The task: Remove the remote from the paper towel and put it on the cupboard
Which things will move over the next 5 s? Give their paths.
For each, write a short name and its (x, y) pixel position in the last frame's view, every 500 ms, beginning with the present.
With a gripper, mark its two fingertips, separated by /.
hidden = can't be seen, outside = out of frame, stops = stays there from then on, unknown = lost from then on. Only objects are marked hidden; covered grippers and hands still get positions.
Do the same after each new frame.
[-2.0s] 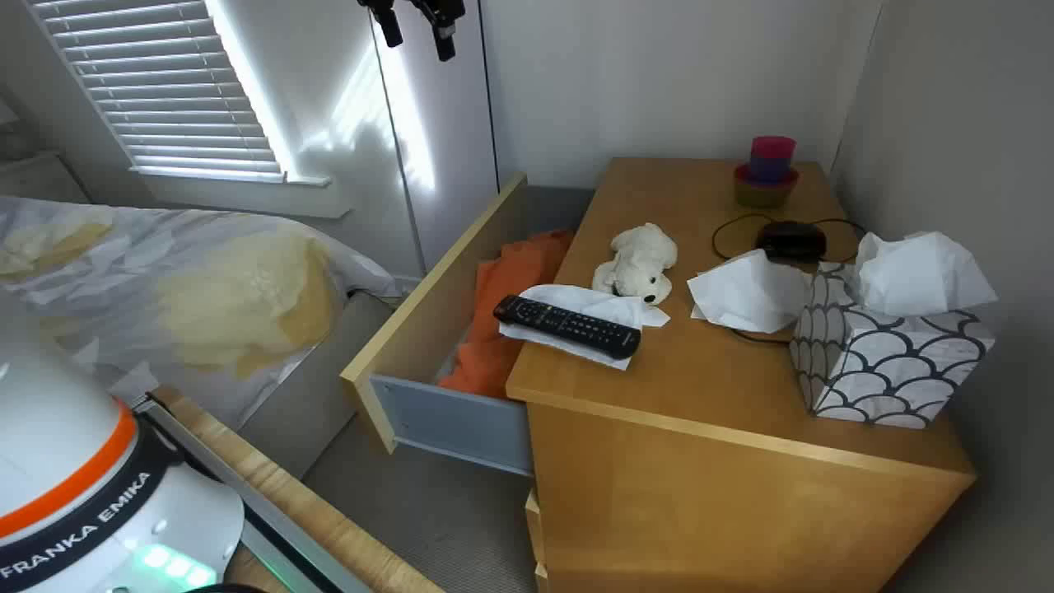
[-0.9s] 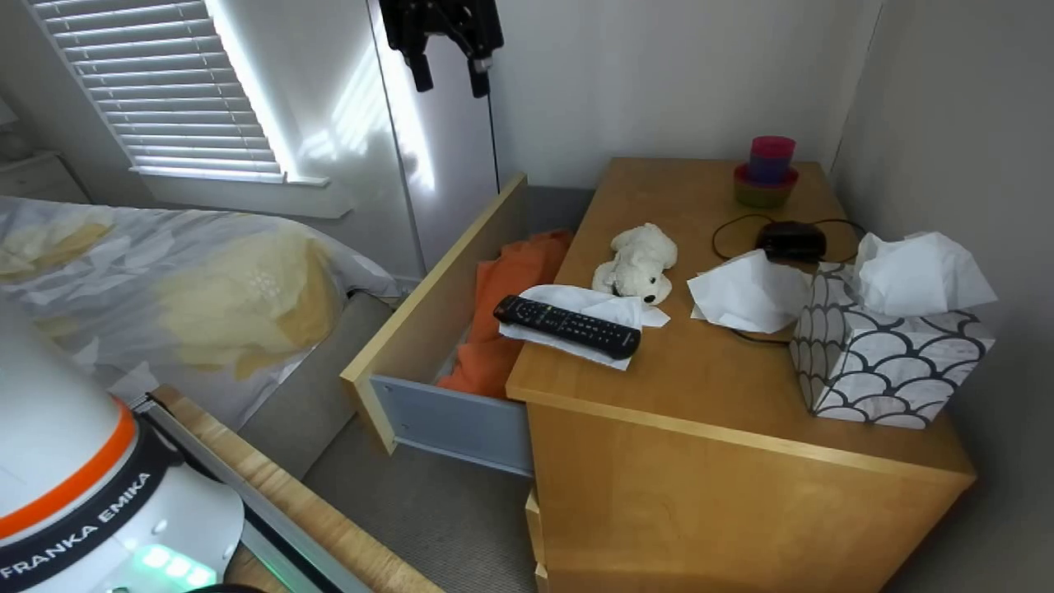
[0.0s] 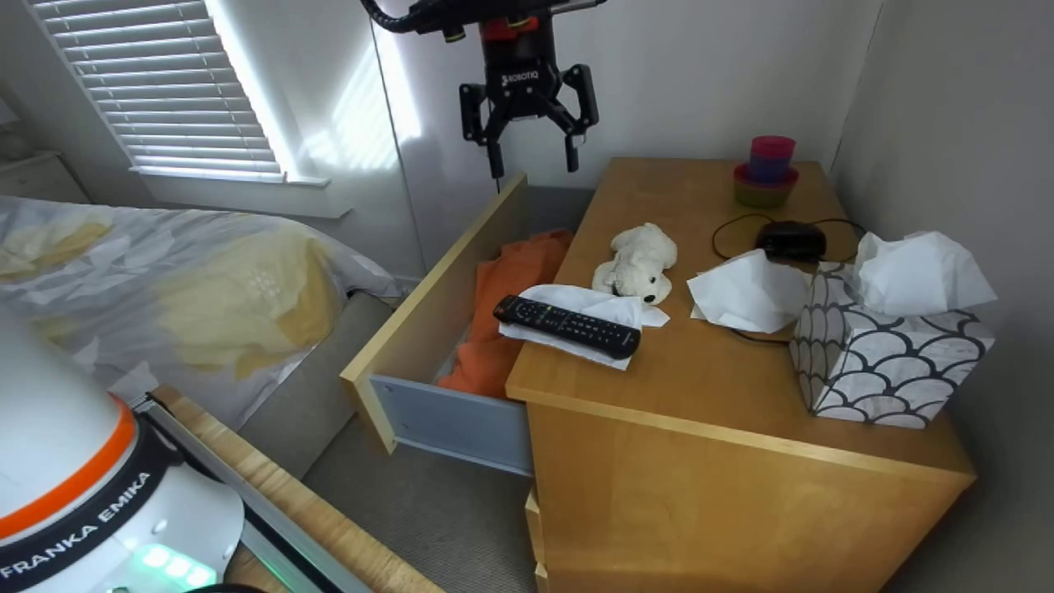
black remote control: (567, 326) (567, 326) (567, 326) (567, 326) (567, 326) (567, 326) (567, 326) (567, 326) (570, 324) (566, 314) (562, 303)
gripper: (573, 171)/(503, 178) (588, 218)/(517, 233) (611, 255)/(553, 280) (609, 260)/(554, 285) (599, 286)/(555, 315) (597, 292)/(567, 326) (595, 302)/(566, 336) (594, 308)/(567, 339) (592, 316)/(575, 337) (591, 314)/(573, 335) (584, 301)/(559, 322)

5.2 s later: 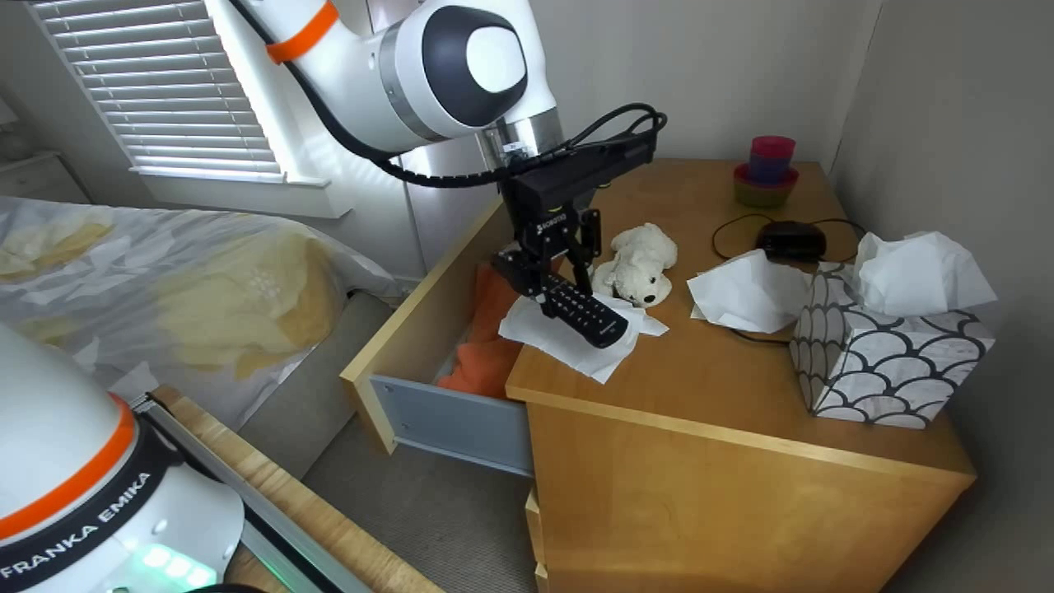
black remote control: (560, 298) (601, 285) (649, 276) (664, 280) (674, 287) (684, 294) (695, 305) (699, 319) (704, 327) stops
gripper: (584, 294)/(553, 313) (619, 279)/(574, 289) (676, 266)/(625, 268) (699, 291)/(652, 283) (699, 291)/(653, 283) (722, 292)/(676, 286) (718, 315)/(674, 310) (719, 330)/(677, 325) (726, 337)/(683, 331) (746, 315)/(676, 308) (732, 278)/(660, 276)

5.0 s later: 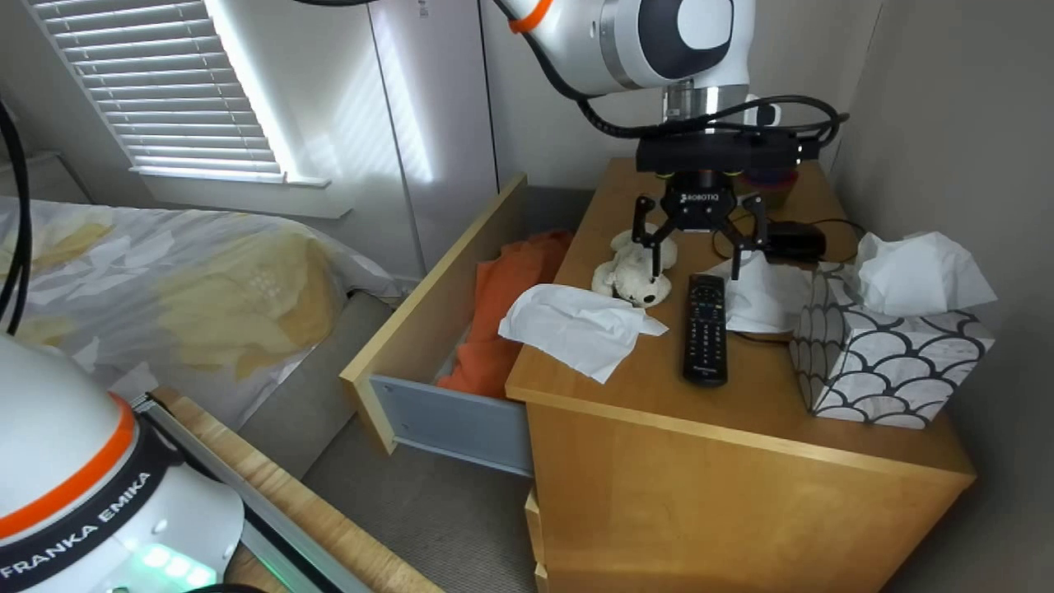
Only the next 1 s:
gripper: (732, 278)/(660, 276) (726, 218)/(654, 225) (672, 200)/(601, 209)

